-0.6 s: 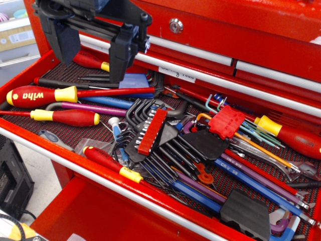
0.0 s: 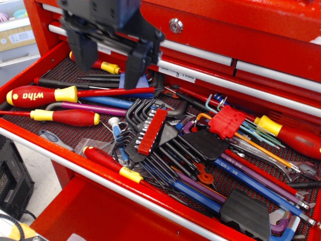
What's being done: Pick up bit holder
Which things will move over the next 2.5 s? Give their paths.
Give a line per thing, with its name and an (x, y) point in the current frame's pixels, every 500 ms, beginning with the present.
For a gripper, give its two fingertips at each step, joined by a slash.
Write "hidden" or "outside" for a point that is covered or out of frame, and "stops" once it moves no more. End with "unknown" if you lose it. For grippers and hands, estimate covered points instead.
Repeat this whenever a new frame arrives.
red bit holder: (151, 132) (151, 132) (150, 132) (149, 132) (145, 115) (143, 99)
black robot gripper: (86, 71)/(129, 89) (117, 87)/(154, 102) (123, 108)/(157, 122) (130, 127)/(161, 141) (134, 114)/(160, 125) (136, 98)/(157, 107)

